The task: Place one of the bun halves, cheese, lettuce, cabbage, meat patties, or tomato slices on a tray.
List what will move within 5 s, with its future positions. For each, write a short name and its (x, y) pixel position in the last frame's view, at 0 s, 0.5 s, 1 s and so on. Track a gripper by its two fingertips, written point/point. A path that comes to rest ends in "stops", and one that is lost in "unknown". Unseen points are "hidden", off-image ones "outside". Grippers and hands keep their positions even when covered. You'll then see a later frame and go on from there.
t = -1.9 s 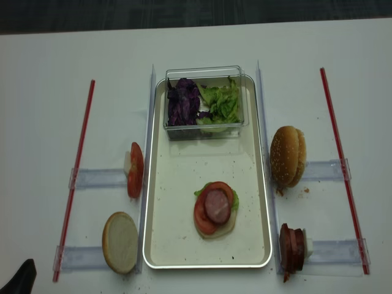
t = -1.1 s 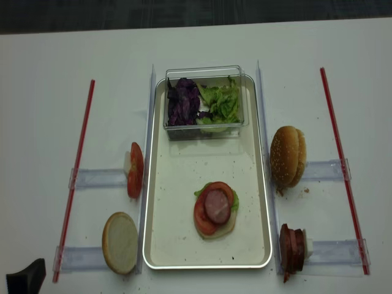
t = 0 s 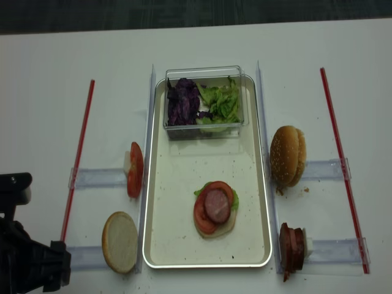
black robot gripper: (7, 290)/(65, 284) (23, 235)/(73, 232) (42, 146)/(85, 145) (58, 119)/(96, 118) (65, 106)/(104, 104) (81, 99)/(119, 97) (113, 100)/(150, 104) (160, 103)/(194, 113) (169, 103)/(203, 111) (171, 101)/(204, 106) (172, 99)/(206, 101)

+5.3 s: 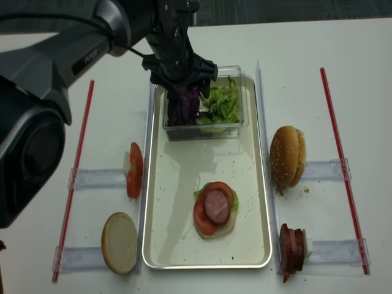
purple cabbage leaf: (186, 102) (186, 102) (186, 102) (186, 103) (185, 104) (184, 106) (183, 106) (182, 105) (180, 99) (178, 93) (174, 94)
black robot gripper: (173, 98)/(206, 97) (175, 111)/(206, 108) (176, 112)/(199, 110) (178, 112)/(196, 111) (179, 113)/(192, 112) (182, 115)/(188, 114) (182, 114)/(186, 114) (180, 112)/(185, 112) (177, 102)/(182, 103) (176, 95)/(180, 95) (172, 94)/(176, 95)

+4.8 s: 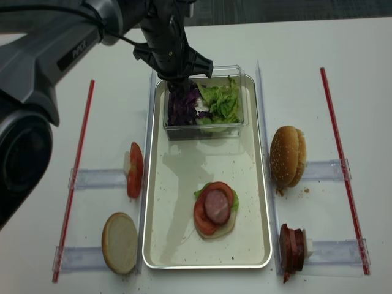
purple cabbage leaf: (177, 89) (170, 100) (164, 110) (157, 125) (155, 156) (182, 184) (209, 212) (212, 206) (210, 201) (207, 201) (203, 202)
black robot gripper: (175, 90)/(179, 91) (168, 100)/(173, 101) (162, 110)/(167, 112) (155, 125)/(159, 127) (152, 156)/(157, 158) (180, 184)/(184, 186) (207, 211)/(212, 214) (210, 205)/(215, 208) (208, 200)/(213, 203) (206, 199)/(213, 203) (203, 198)/(216, 207)

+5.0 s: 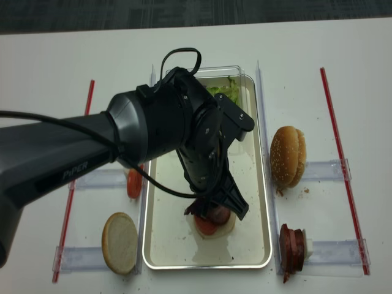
black robot gripper: (203, 198)/(216, 207) (199, 201)/(228, 221) (199, 202)/(230, 222) (202, 189)/(233, 210) (206, 176)/(236, 198) (166, 133)/(200, 150) (90, 99)/(130, 107) (45, 93)/(88, 95) (35, 116)/(79, 117) (22, 175)/(70, 176) (1, 238)/(52, 238)

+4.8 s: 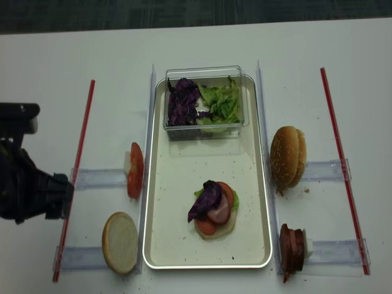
black robot gripper: (2, 219)/(55, 219) (0, 273)/(45, 272) (0, 289)/(37, 289) (0, 270)/(35, 269) (0, 261)/(33, 259) stops

